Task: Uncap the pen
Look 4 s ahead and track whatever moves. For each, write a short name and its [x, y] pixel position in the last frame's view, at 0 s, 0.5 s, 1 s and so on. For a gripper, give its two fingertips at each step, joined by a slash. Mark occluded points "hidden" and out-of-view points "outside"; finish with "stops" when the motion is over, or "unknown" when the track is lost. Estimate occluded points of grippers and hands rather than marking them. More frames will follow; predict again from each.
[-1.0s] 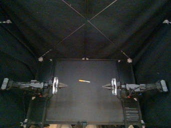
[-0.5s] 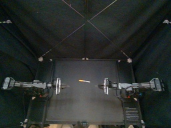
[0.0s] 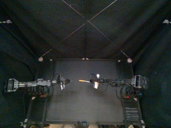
white pen with orange cap: [84, 81] [84, 81] [84, 81] [84, 80] [83, 80] [79, 81] [78, 83] stops
right gripper: [90, 80]/[89, 81] [87, 78]/[85, 84] [87, 79]/[86, 83] [87, 80]/[86, 82] [85, 80]/[85, 81] [83, 81]/[83, 83] [82, 82]/[82, 84] stops

